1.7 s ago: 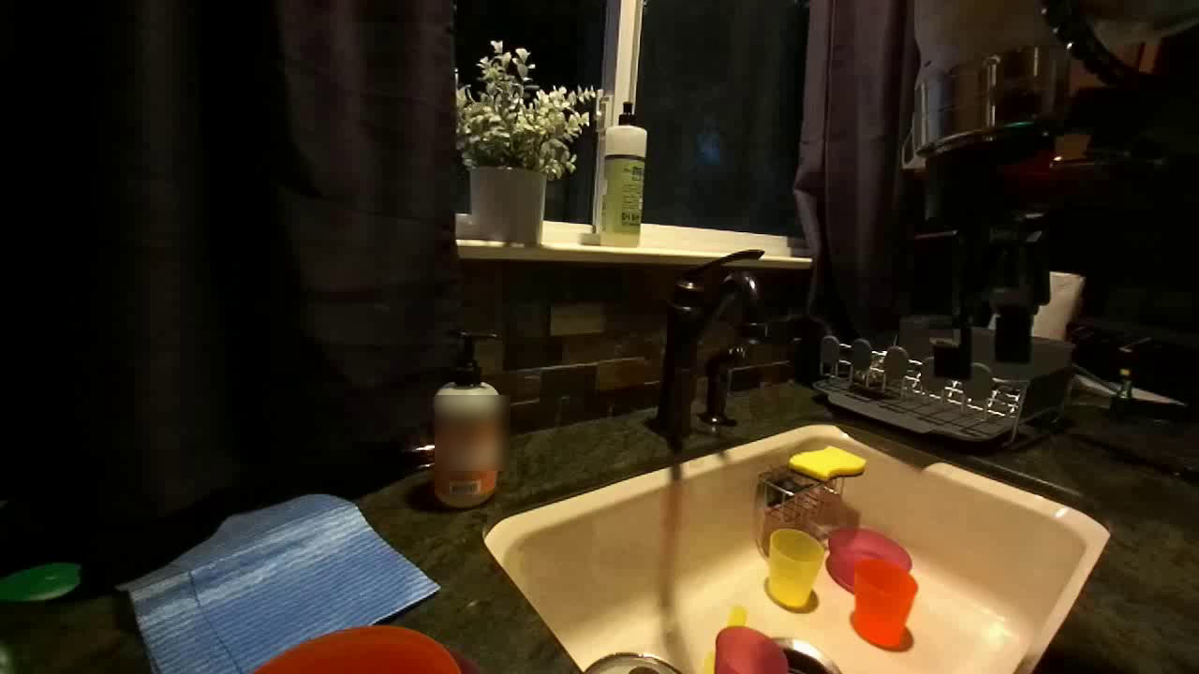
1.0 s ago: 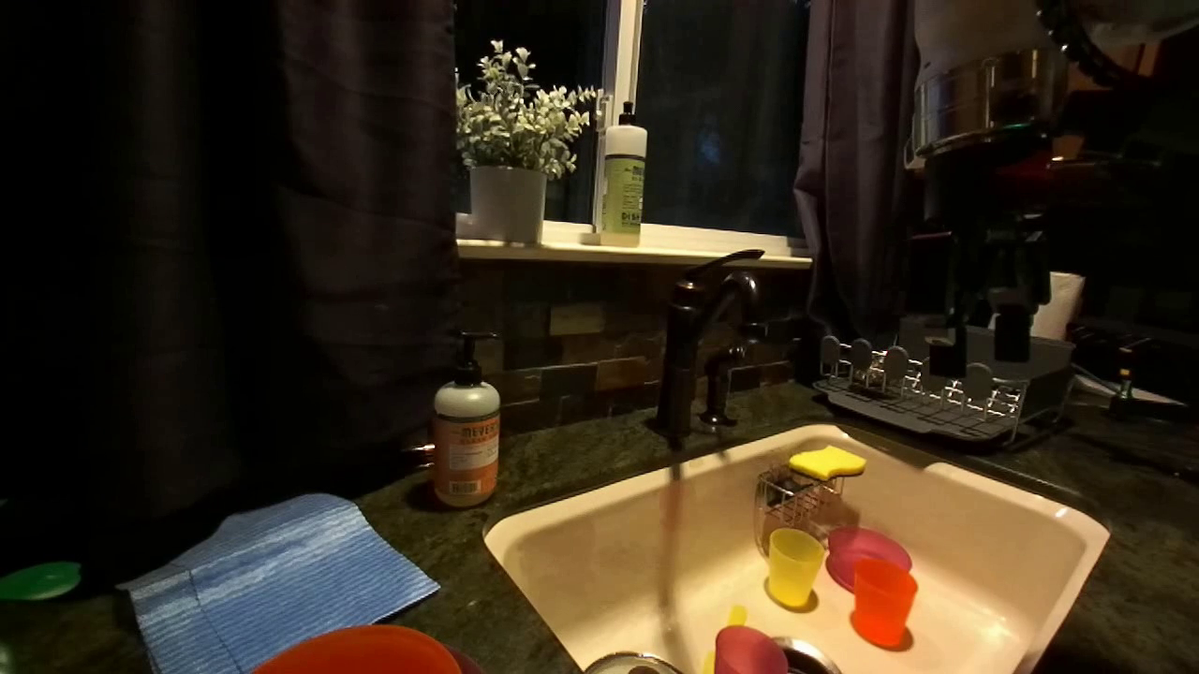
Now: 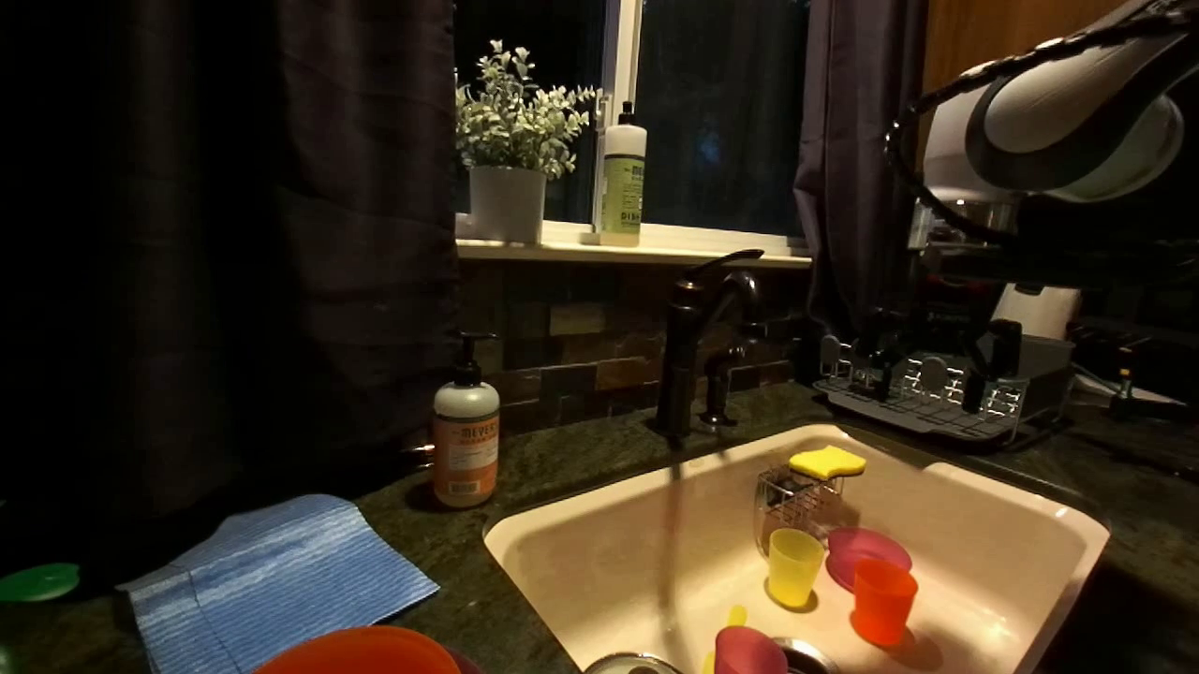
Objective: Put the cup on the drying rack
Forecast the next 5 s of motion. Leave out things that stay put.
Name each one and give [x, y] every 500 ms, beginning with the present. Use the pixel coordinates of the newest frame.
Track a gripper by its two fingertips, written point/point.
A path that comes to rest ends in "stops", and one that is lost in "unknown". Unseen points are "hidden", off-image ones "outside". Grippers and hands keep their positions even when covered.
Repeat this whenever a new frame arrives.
gripper: [967, 410]/[884, 401] [985, 506]/[896, 496] [980, 537]/[891, 526] [965, 587]/[876, 568] [913, 619]/[830, 592] [867, 643]/[789, 616] [840, 660]/[764, 630] [821, 671]/[746, 634] outside/[733, 643] outside/[723, 654] outside/[718, 657]

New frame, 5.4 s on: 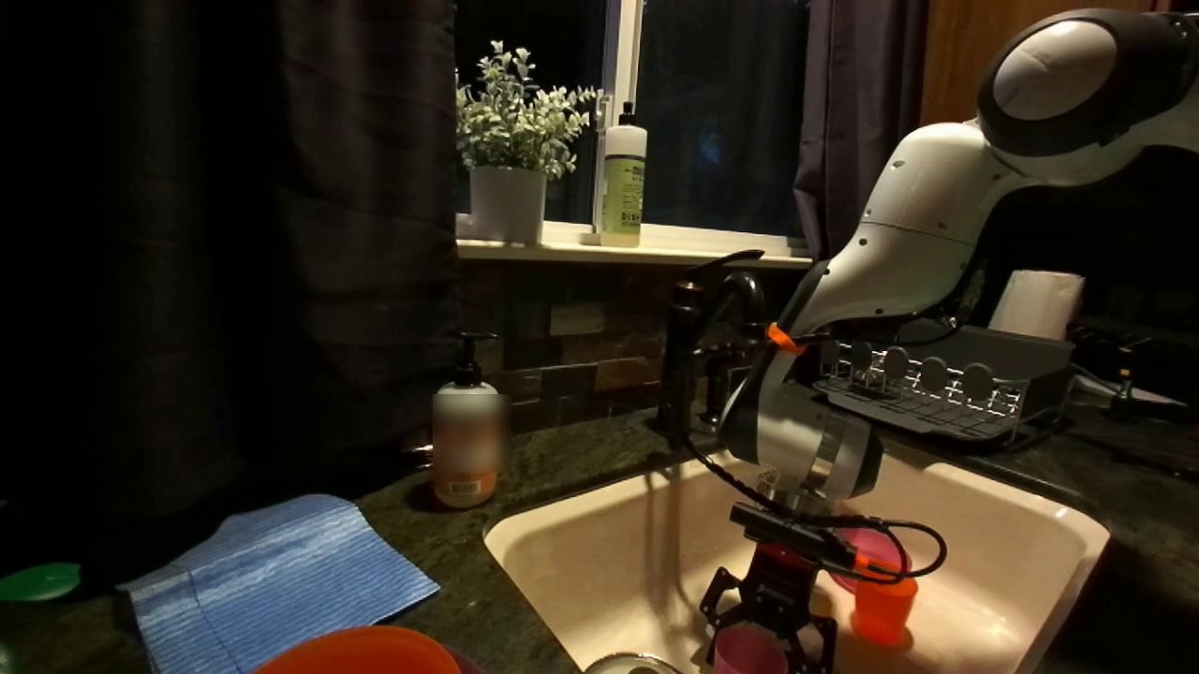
pink plastic cup: [749, 668] [745, 668] [742, 665] [739, 634] [765, 607] [815, 592] [855, 580] [886, 566] [897, 542] [922, 520] [940, 478]
gripper: outside/[716, 666] outside outside outside/[710, 644] [787, 637]/[744, 602] [849, 631]/[804, 595] [878, 606]/[832, 569] [922, 590]/[872, 555] [911, 547]/[861, 516] [954, 533]/[898, 511] [965, 463]/[907, 448]

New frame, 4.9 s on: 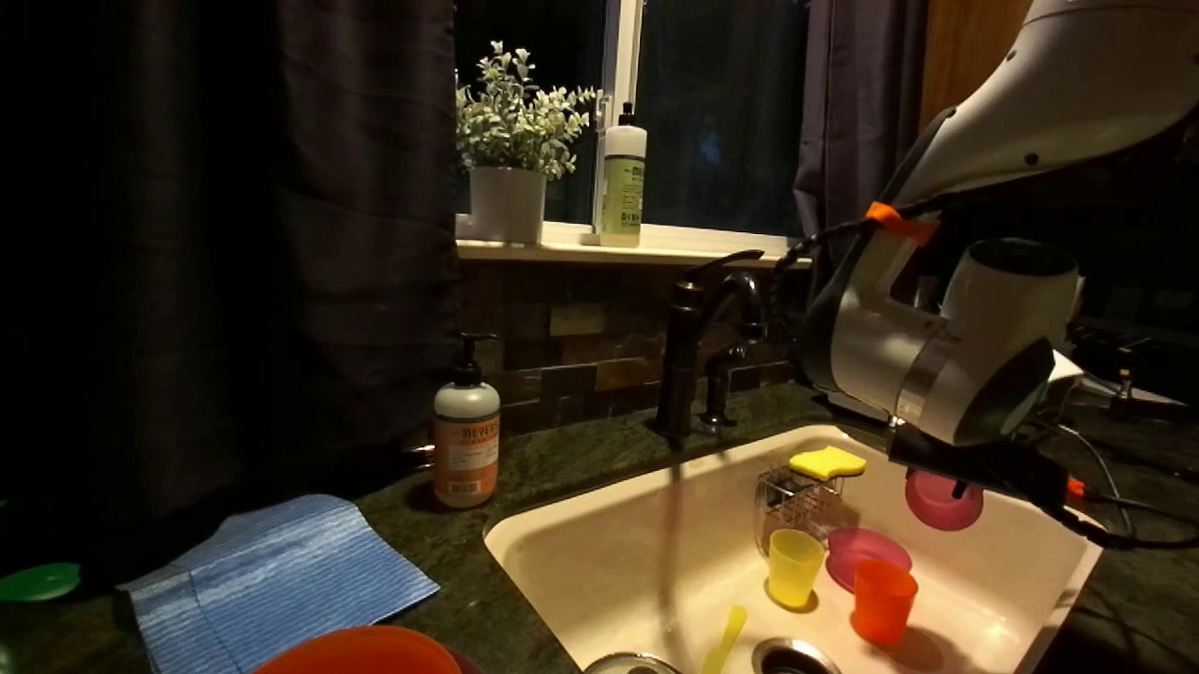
pink plastic cup: [944, 492] [930, 438] [931, 423] [960, 394] [989, 358] [999, 346] [1005, 332] [1010, 316] [1013, 302] hidden hidden
gripper: [969, 491]/[911, 474] [955, 436]/[898, 420] [949, 417]/[892, 407] [975, 384]/[918, 381] [1000, 343]/[943, 345] [1010, 336]/[953, 337] [1011, 310]/[955, 314] [1023, 302]/[968, 306] [1033, 288]/[978, 293] [1050, 265]/[996, 270] [1062, 268]/[1007, 272]

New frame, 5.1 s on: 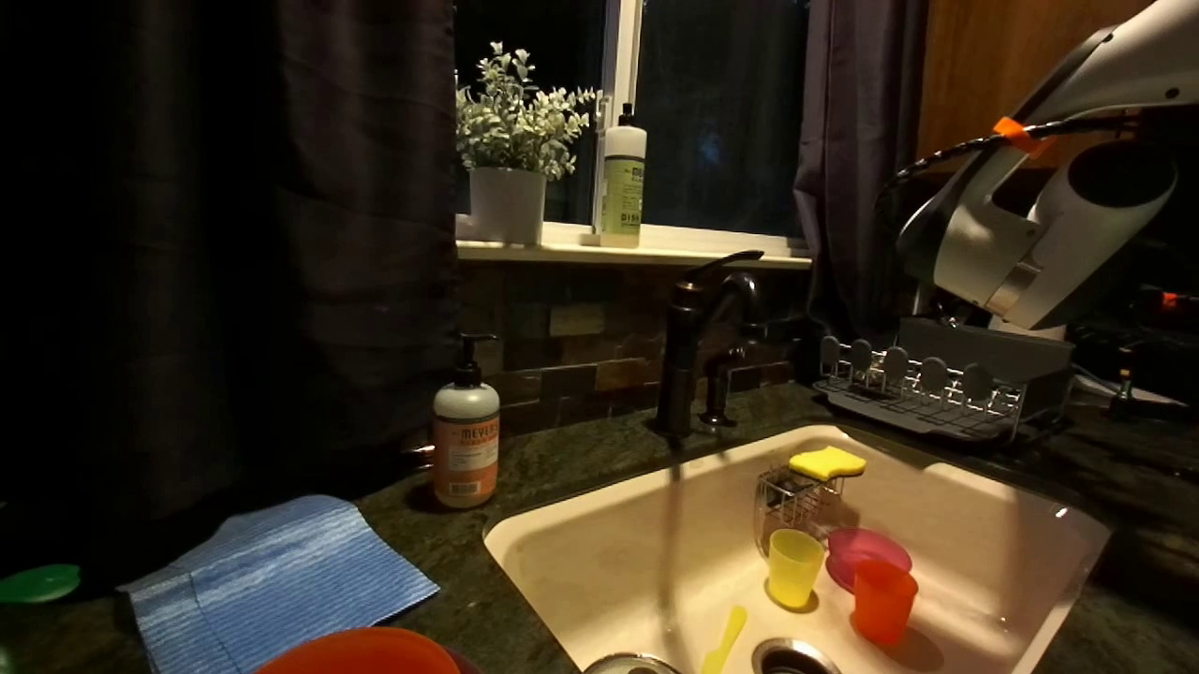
gripper: [1059, 271]/[1004, 274] [1048, 291]/[994, 290] [1046, 298]/[994, 295] [1014, 322]/[964, 317] [1006, 320]/[957, 317] [1003, 322]/[954, 320] [1001, 327]/[952, 326] [998, 335]/[949, 334] [1005, 338]/[938, 338] [1009, 338]/[941, 336] [1047, 335]/[973, 330]

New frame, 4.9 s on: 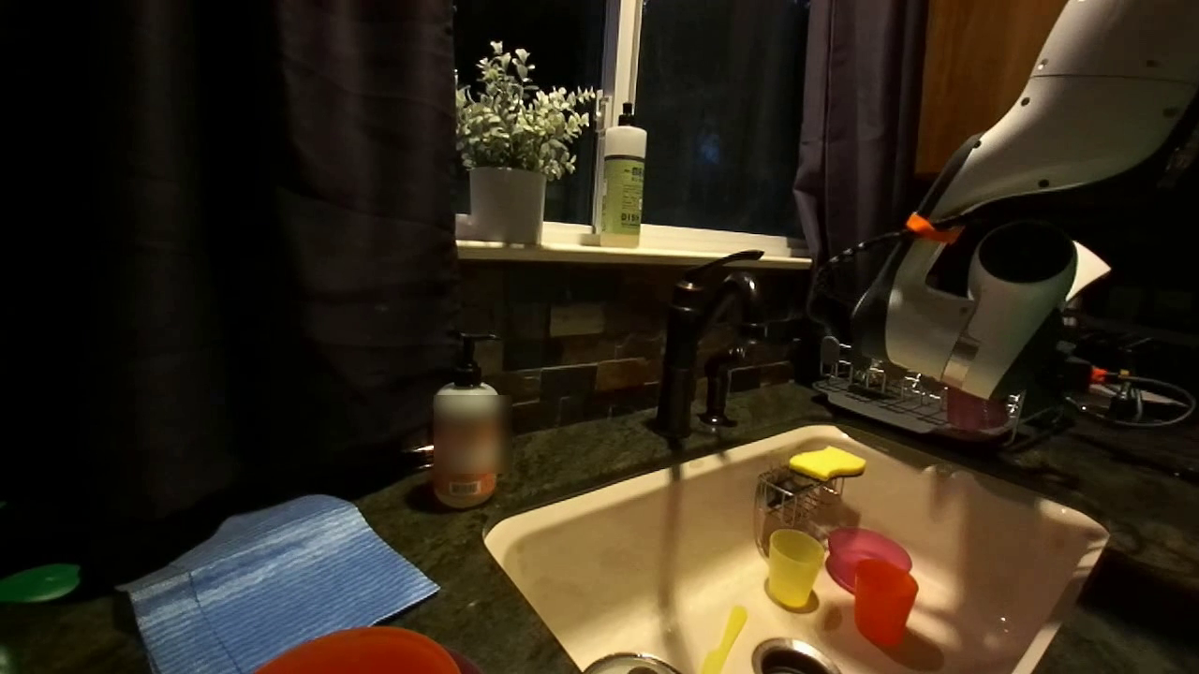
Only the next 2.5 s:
gripper: [1039, 338]/[966, 333] [1074, 318]/[996, 322] [1057, 325]/[984, 336] [1058, 341]/[985, 351] [1058, 303]/[983, 310] [1062, 290]/[986, 299]

